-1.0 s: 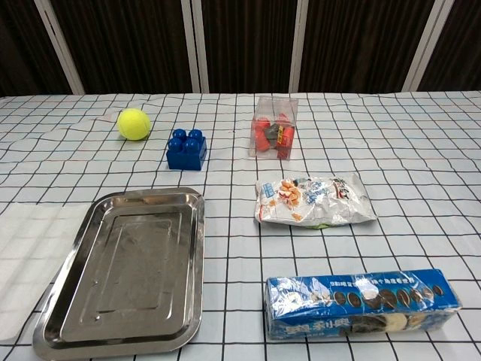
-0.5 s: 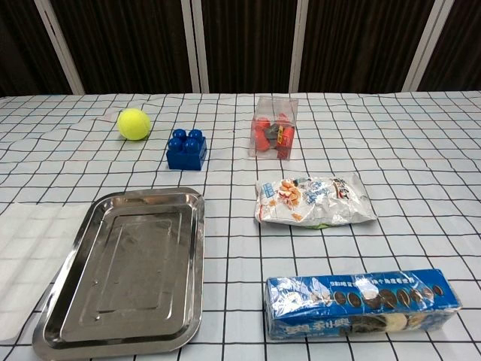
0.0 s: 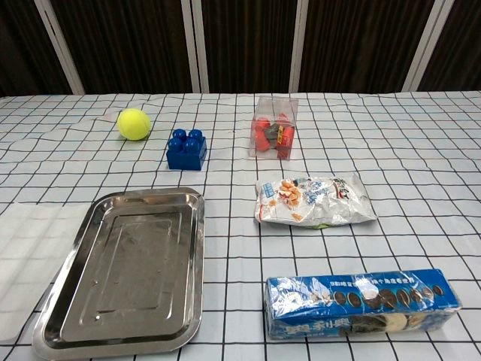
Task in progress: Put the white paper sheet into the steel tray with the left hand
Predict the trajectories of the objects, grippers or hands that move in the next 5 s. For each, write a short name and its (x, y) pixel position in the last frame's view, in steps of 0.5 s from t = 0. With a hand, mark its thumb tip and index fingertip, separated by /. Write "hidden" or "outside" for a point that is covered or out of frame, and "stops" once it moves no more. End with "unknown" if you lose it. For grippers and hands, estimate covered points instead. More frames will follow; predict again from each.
white paper sheet: (17, 263) (17, 263) (17, 258) (40, 232) (98, 175) (127, 215) (137, 267) (143, 268) (140, 267) (137, 267) (136, 267)
left five-fingered robot hand: outside outside outside outside (84, 145)/(86, 141) (81, 227)/(84, 222) (83, 307)/(87, 302) (86, 315)/(91, 310) (84, 320)/(88, 315) (73, 337)/(132, 281) (24, 287)/(83, 205)

